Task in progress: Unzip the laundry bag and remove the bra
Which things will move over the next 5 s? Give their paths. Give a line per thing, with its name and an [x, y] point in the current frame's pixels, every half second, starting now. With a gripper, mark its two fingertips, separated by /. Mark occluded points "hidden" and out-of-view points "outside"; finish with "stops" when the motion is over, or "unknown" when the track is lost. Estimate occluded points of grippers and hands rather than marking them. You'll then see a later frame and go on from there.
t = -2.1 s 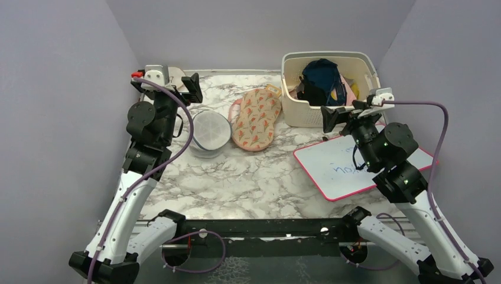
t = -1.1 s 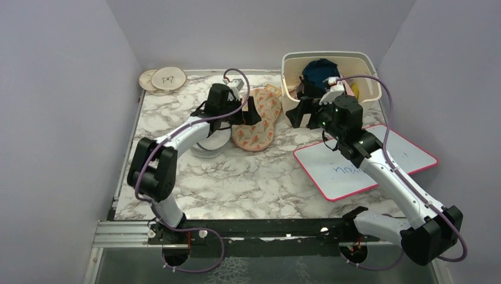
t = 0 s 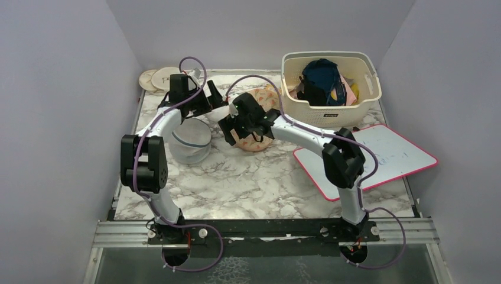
peach patterned laundry bag: [255, 119] [255, 119] [254, 118] [241, 122] [244, 127] [261, 131] [247, 158] [248, 151] [244, 158] [239, 175] [239, 175]
robot's left gripper: [210, 109]/[227, 102] [201, 107]/[217, 98] [202, 107]/[218, 99] [203, 107]/[219, 98] [201, 101]/[217, 94] [201, 101]/[217, 94] [202, 102]/[218, 95] [202, 102]/[218, 95] [202, 103]/[218, 96] [202, 104]/[218, 98] [217, 108]/[236, 106]
robot's right gripper: [226, 141]/[242, 128] [234, 145]/[246, 131] [243, 132]/[244, 130] [246, 127]/[246, 126] [252, 146]/[253, 146] [255, 134]/[258, 132] [235, 161]/[249, 147] [245, 200]/[251, 181] [221, 212]/[230, 192] [214, 176]/[228, 158] [248, 162]/[265, 152]

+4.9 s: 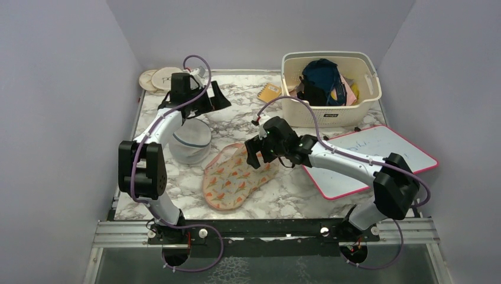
peach patterned laundry bag: [239, 175] [239, 175] [239, 175] [231, 153] [228, 147] [229, 146] [229, 146] [228, 146] [226, 146] stops
round white mesh bag: [190, 140] [190, 140] [190, 140] [185, 135] [181, 131] stops
robot's left gripper: [213, 107]/[230, 103] [216, 129]/[237, 131] [226, 183]/[240, 183] [218, 165]/[232, 163] [206, 154]/[227, 152] [223, 143]/[243, 160] [249, 139]/[256, 153] [255, 143]/[263, 155] [255, 137]/[260, 143] [250, 130]/[258, 136] [248, 132]/[258, 139]
robot's right gripper: [247, 162]/[263, 152] [252, 156]/[268, 147] [252, 150]/[264, 144] [249, 166]/[259, 161] [244, 160]/[255, 152] [260, 146]/[275, 134] [279, 142]/[295, 132] [288, 136]/[306, 127] [282, 140]/[300, 132] [288, 136]/[306, 129] [292, 134]/[311, 128]

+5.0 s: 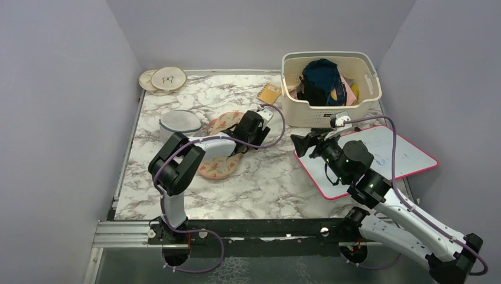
peach patterned laundry bag: [223, 145] [223, 146] [227, 145] [230, 145] [232, 146] [233, 147] [234, 147] [239, 151] [240, 151] [240, 152] [243, 145]
robot's left gripper: [248, 132]/[258, 139] [250, 134]/[252, 136] [255, 133]/[256, 135] [257, 134]/[258, 136] [259, 137]/[260, 139] [261, 139]/[262, 142] [261, 140]/[262, 142] [265, 145]/[266, 148] [262, 138]/[269, 153] [268, 137]/[275, 149] [271, 142]/[272, 145]
robot's right gripper: [292, 134]/[311, 128] [291, 137]/[309, 131] [287, 149]/[305, 141] [265, 150]/[276, 142] [268, 140]/[273, 136] [265, 143]/[267, 140] [267, 141]/[267, 141] [276, 136]/[277, 136] [275, 139]/[275, 139] stops

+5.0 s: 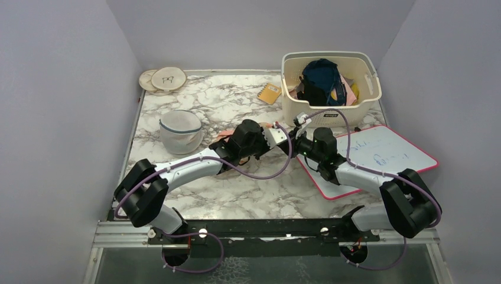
robot's left gripper: [271, 142]/[272, 145] [269, 145]/[269, 148] [267, 140]/[271, 150] [268, 138]/[275, 154] [272, 142]/[276, 149] [272, 145]/[273, 147] [268, 152]/[269, 155] [267, 146]/[270, 165] [266, 148]/[266, 151] stops

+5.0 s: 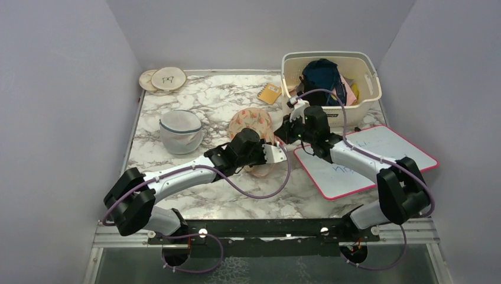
peach patterned laundry bag: [251, 141] [251, 144] [252, 143] [253, 137] [252, 138] [252, 140] [246, 148] [246, 148] [245, 148] [243, 153] [242, 155]
robot's left gripper: [266, 149]/[267, 152] [264, 140]/[269, 164] [261, 140]/[267, 159] [257, 143]/[258, 145] [253, 143]/[254, 146] [252, 138]/[257, 155] [261, 137]/[264, 147] [258, 138]/[261, 145] [258, 141]/[259, 143] [259, 142]/[259, 144] [257, 139]/[260, 150]
robot's right gripper: [274, 132]/[275, 132] [268, 145]/[268, 145] [266, 143]/[267, 143] [266, 144]/[266, 144] [278, 132]/[278, 132] [272, 136]/[273, 135] [263, 143]/[263, 143] [262, 143]/[263, 143] [263, 142]/[264, 141] [278, 132]/[278, 132] [274, 137]/[274, 136]

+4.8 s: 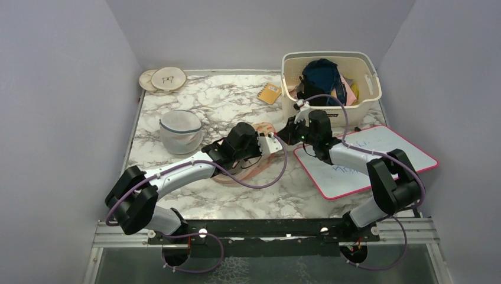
peach patterned laundry bag: [243, 155] [240, 156] [238, 158] [237, 158] [237, 160] [235, 160] [235, 160] [236, 161] [237, 162] stops
robot's left gripper: [258, 142]/[259, 146] [258, 140]/[261, 150] [259, 141]/[260, 144] [259, 140]/[260, 142] [258, 137]/[262, 148] [265, 141]/[269, 162] [264, 147]/[265, 150] [261, 142]/[262, 145] [262, 140]/[263, 142] [263, 142]/[264, 144] [264, 134]/[265, 136]
robot's right gripper: [276, 134]/[276, 134] [270, 138]/[270, 138] [269, 140]/[270, 140] [274, 137]/[275, 136] [274, 139]/[274, 139] [273, 138]/[274, 138] [273, 138]/[273, 138] [270, 142]/[271, 141] [265, 137]/[265, 137] [261, 136]/[263, 135] [266, 129]/[278, 124]

